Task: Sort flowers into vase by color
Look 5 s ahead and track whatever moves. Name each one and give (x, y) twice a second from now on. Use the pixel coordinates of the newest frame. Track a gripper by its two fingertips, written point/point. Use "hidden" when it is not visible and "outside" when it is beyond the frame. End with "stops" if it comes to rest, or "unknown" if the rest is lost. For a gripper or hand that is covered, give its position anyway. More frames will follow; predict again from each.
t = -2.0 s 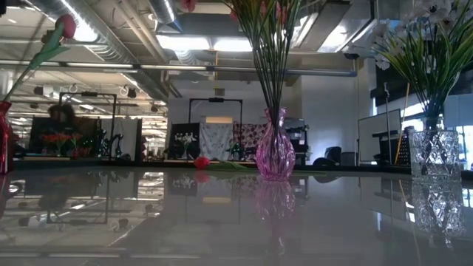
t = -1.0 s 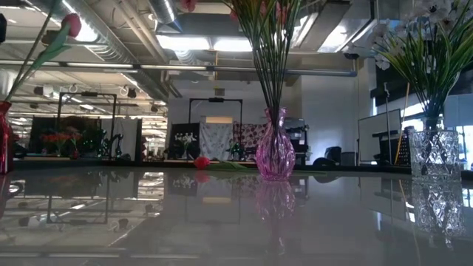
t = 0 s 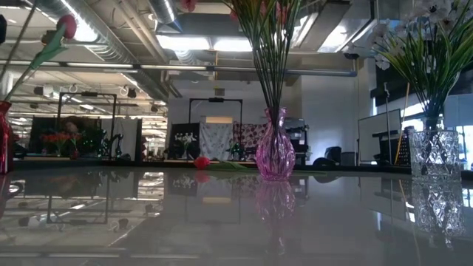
red tulip: (49, 49) (47, 45) (45, 39) stops
red tulip: (19, 38) (27, 27) (22, 30) stops
white flower bunch: (430, 59) (430, 59) (430, 59) (430, 59) (430, 59) (430, 59) (430, 59) (429, 59) (425, 59) (419, 59) (418, 59)
robot's left gripper: outside outside (49, 16)/(45, 10) outside outside outside outside outside outside outside outside
robot's right gripper: outside outside outside outside outside outside/(282, 12) (256, 66)/(267, 75) (258, 101)/(268, 108) (250, 121)/(257, 128) (248, 150)/(251, 152) (250, 153)/(253, 154)

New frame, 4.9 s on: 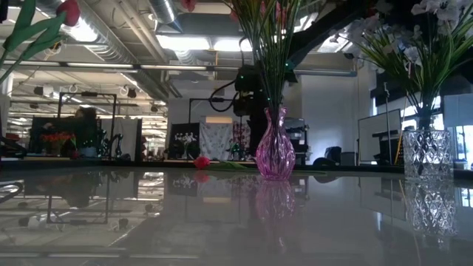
robot's right gripper: (250, 153)/(252, 154) (261, 165)/(263, 165) (266, 171)/(269, 170) (267, 171)/(268, 171) (251, 111)/(251, 111) (242, 9)/(242, 9) outside outside outside outside outside

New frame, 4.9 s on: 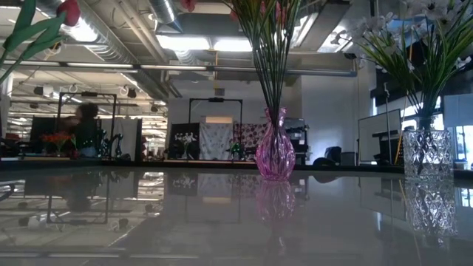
red tulip: (46, 37) (46, 37) (46, 37) (46, 37) (46, 37) (45, 36) (43, 33) (41, 30) (38, 28) (36, 26) (35, 26)
red tulip: (21, 30) (21, 30) (21, 30) (23, 30) (25, 32) (26, 32) (22, 28) (18, 24) (14, 23) (12, 21) (10, 19)

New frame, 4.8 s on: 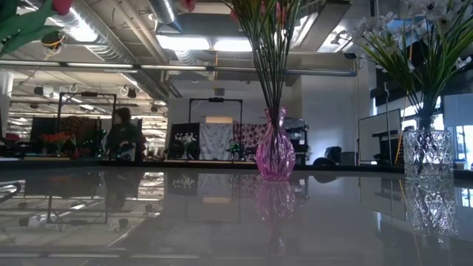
red tulip: (35, 26) (35, 26) (35, 26) (35, 26) (35, 26) (35, 26) (35, 26) (35, 26) (33, 25) (30, 23) (15, 22)
robot's left gripper: outside (37, 17)/(24, 3) outside outside outside outside outside (133, 19)/(133, 19) (124, 34)/(124, 34) (129, 52)/(129, 52) (126, 55)/(126, 55)

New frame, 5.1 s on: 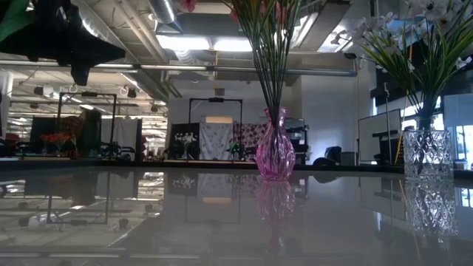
robot's left gripper: (124, 54)/(124, 54) (127, 78)/(127, 78) (129, 59)/(129, 59) (128, 50)/(128, 50) stops
robot's right gripper: outside outside outside outside outside outside outside (461, 21)/(461, 21) (459, 60)/(459, 60) (443, 87)/(444, 88) (431, 95)/(431, 95)

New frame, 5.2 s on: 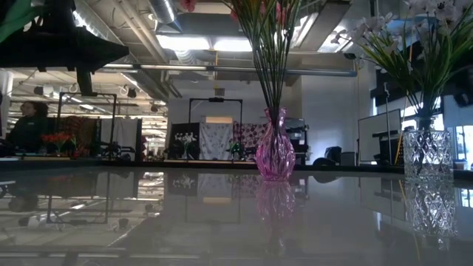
robot's right gripper: (426, 77)/(426, 78) (438, 48)/(438, 48) outside outside outside outside outside outside (472, 35)/(472, 35) (445, 65)/(445, 65) (437, 71)/(437, 71)

